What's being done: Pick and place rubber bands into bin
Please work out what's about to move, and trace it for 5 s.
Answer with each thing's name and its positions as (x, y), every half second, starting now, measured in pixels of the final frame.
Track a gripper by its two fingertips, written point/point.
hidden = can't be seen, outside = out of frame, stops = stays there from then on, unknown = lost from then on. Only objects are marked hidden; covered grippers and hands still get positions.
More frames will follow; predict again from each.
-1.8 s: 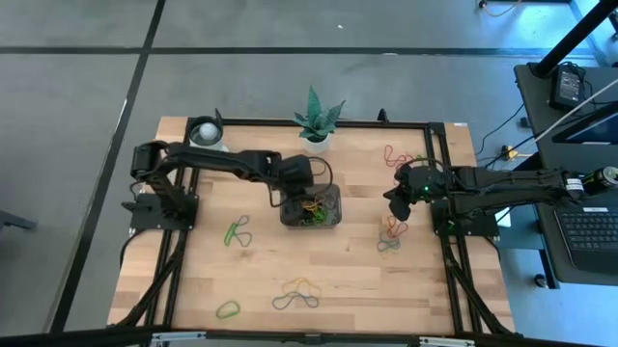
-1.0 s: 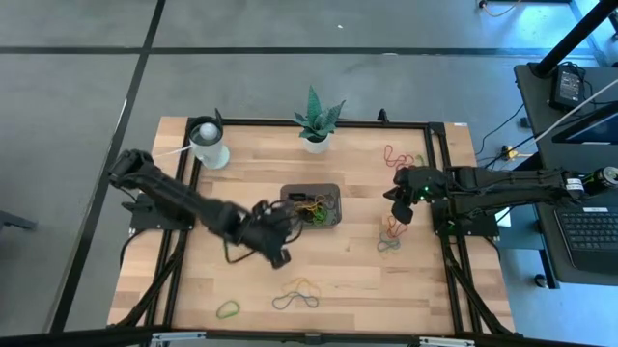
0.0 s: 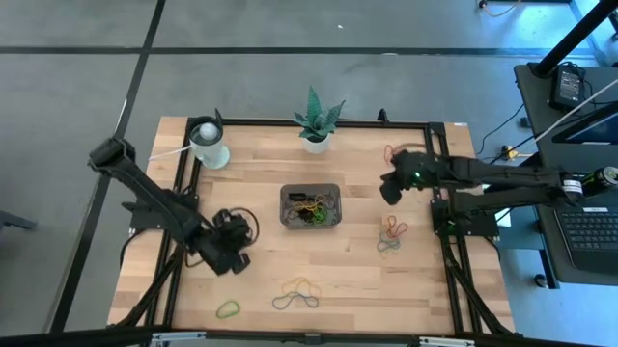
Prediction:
red rubber band: hidden (402, 169) (402, 169) (402, 169) (401, 169) hidden (384, 134) (339, 150) (308, 192) hidden hidden
robot's left gripper: (252, 241)/(252, 241) (243, 211)/(243, 211) (246, 203)/(246, 203) (246, 205)/(246, 205) (247, 204)/(247, 204) (248, 199)/(248, 199) (248, 198)/(248, 198) stops
robot's right gripper: (381, 178)/(381, 178) (398, 166)/(400, 166) (394, 174)/(403, 173) (396, 175)/(398, 175) (401, 165)/(401, 165) (400, 153)/(400, 153) (391, 118)/(391, 118) (348, 139)/(348, 139) (319, 179)/(319, 179) (307, 199)/(307, 199) (306, 209)/(308, 207)

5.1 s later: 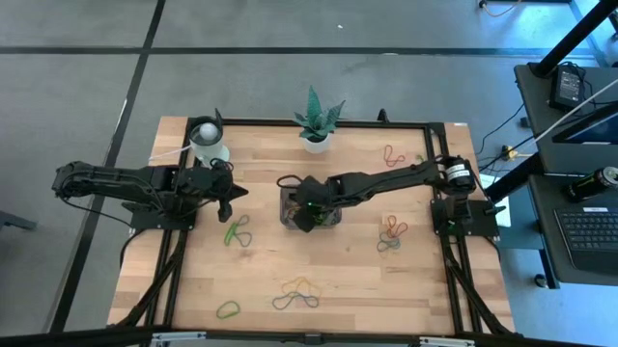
gray rubber band: (241, 231) (241, 231) (241, 231) (241, 231) (241, 231) (241, 231) (241, 231) hidden (269, 221) (302, 196) hidden
robot's left gripper: (248, 192)/(248, 192) (249, 193)/(249, 193) (256, 194)/(256, 195) (247, 205)/(248, 207) (243, 210)/(247, 217) (244, 221)/(246, 224) (250, 220)/(250, 220) (253, 216)/(253, 217) (266, 208)/(266, 208) (291, 184)/(291, 184) (312, 183)/(312, 183)
robot's right gripper: (305, 209)/(308, 206) (313, 202)/(317, 195) (354, 200)/(358, 194) (383, 207)/(386, 202) (385, 207)/(388, 202) (387, 208)/(389, 202) (392, 208)/(395, 202) (395, 208)/(398, 201) (388, 211)/(388, 210) (392, 208)/(392, 208) (392, 208)/(392, 208)

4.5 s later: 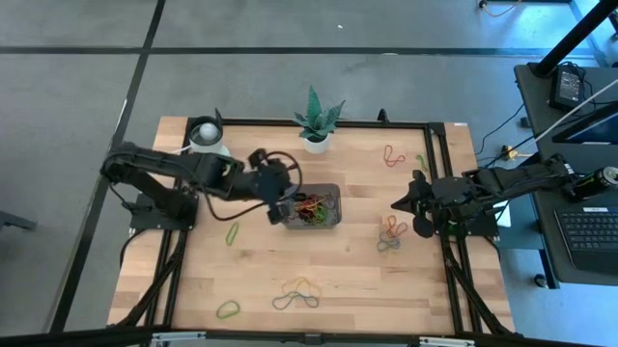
gray rubber band: (302, 196) hidden hidden hidden (313, 208) stops
robot's left gripper: (291, 184)/(291, 184) (312, 183)/(312, 183) (315, 205)/(315, 205) (313, 208)/(315, 214) (323, 197)/(325, 204) (296, 184)/(296, 186) (268, 207)/(268, 207) (253, 224)/(253, 224) (246, 223)/(246, 223) stops
robot's right gripper: (392, 208)/(392, 208) (392, 208)/(392, 208) (394, 209)/(394, 209) (395, 209)/(395, 209) (395, 209)/(395, 209) (395, 209)/(395, 209) (395, 209)/(395, 209) (385, 215)/(385, 215) (395, 225)/(396, 225) (402, 239)/(406, 238) (397, 246)/(402, 244)

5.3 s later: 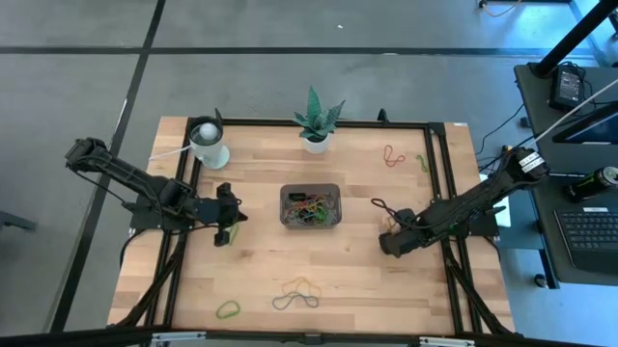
gray rubber band: hidden hidden hidden (336, 178) hidden hidden hidden (309, 214) stops
robot's right gripper: (400, 244)/(402, 243) (400, 236)/(400, 236) (395, 205)/(395, 205) (340, 182)/(340, 182) (316, 200)/(316, 200) (310, 217)/(310, 216) (310, 215)/(313, 211) (319, 203)/(322, 199) (366, 203)/(367, 203) (381, 221)/(381, 221) (381, 223)/(381, 223)

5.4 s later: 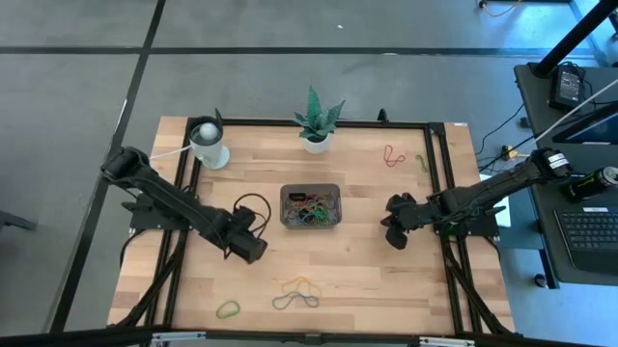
green rubber band: hidden hidden hidden hidden hidden hidden (309, 187) (312, 200) (315, 209) stops
robot's left gripper: (248, 238)/(248, 239) (237, 237)/(238, 238) (226, 234)/(233, 237) (232, 244)/(236, 245) (241, 247)/(241, 247) (251, 234)/(251, 234) (290, 193)/(290, 193) (308, 205)/(308, 206) (305, 212)/(306, 213) (308, 204)/(311, 209) (287, 198)/(287, 199)

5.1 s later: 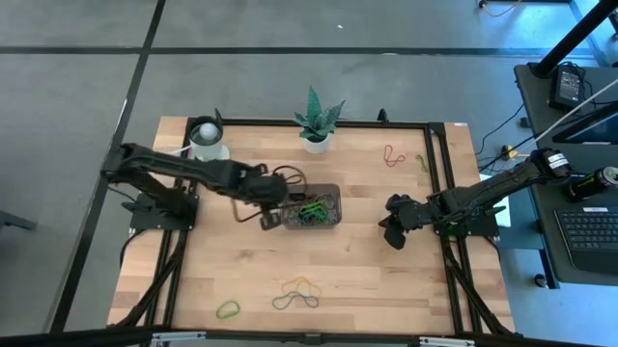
robot's left gripper: (280, 201)/(280, 201) (257, 212)/(257, 212) (247, 208)/(247, 208) stops
robot's right gripper: (379, 225)/(379, 225) (374, 224)/(374, 224) (384, 160)/(384, 160) (415, 139)/(416, 139) (412, 153)/(418, 151) (393, 158)/(400, 157) (393, 163)/(394, 163) (388, 161)/(388, 161) (385, 151)/(385, 151) (385, 161)/(389, 160) (385, 167)/(394, 164)

